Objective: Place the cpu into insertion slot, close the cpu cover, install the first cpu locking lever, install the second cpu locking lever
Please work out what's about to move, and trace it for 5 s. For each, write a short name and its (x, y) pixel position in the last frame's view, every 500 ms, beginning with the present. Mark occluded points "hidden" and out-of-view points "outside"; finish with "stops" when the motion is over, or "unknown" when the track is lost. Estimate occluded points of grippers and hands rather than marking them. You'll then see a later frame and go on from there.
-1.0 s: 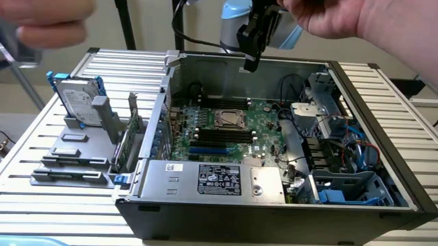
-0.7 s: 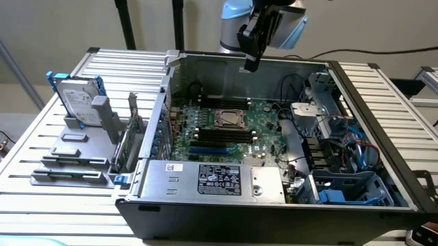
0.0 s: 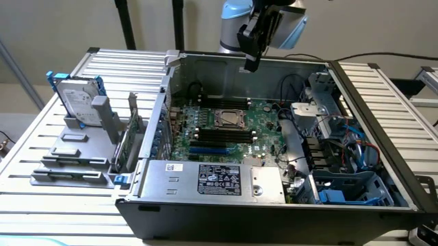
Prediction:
black cable: (365, 54) (364, 74) (364, 85) (365, 84) (366, 82) (366, 80) (366, 82) (366, 85) (366, 87) (359, 98) (347, 115)

